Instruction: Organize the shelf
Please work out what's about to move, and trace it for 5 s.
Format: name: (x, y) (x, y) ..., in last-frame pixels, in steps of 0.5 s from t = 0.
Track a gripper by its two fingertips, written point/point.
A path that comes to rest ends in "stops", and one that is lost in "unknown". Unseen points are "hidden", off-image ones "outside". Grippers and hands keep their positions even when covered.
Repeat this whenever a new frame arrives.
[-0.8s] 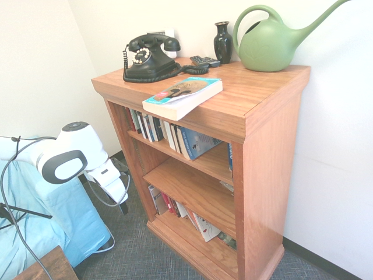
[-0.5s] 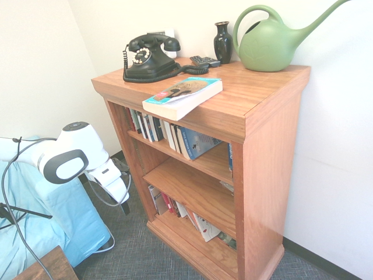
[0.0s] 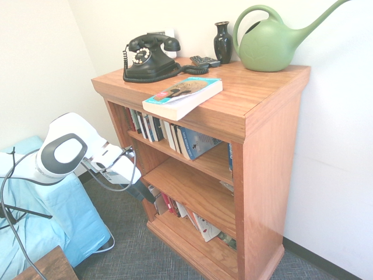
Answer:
turquoise paperback book: (183, 96) (183, 96) (183, 96) (183, 96) (183, 96) (183, 96) (183, 96) (183, 96) (182, 94) (177, 89) (156, 105)
gripper: (150, 203)/(139, 200) (155, 154)/(150, 165) (143, 120)/(148, 141) (142, 96)/(148, 121) (155, 86)/(160, 112) (172, 88)/(175, 113) (174, 87)/(177, 112) (175, 93)/(176, 105) (175, 97)/(175, 101) (169, 93)/(170, 97) (148, 104)/(150, 108)

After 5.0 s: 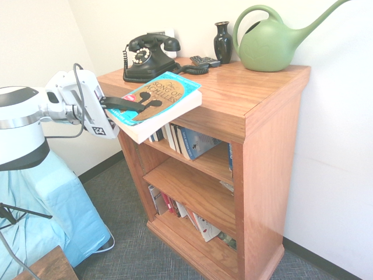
turquoise paperback book: (156, 105) (141, 131) (140, 153) (159, 166) (175, 167) (182, 162) (185, 160) (190, 157) (196, 153) stops
gripper: (148, 104)/(150, 108) (116, 146)/(118, 149) (127, 158)/(127, 160) (151, 175)/(151, 177) (166, 176)/(166, 177) (176, 169)/(174, 170) (175, 164)/(173, 164) (183, 161)/(181, 160) (190, 154)/(188, 154) stops

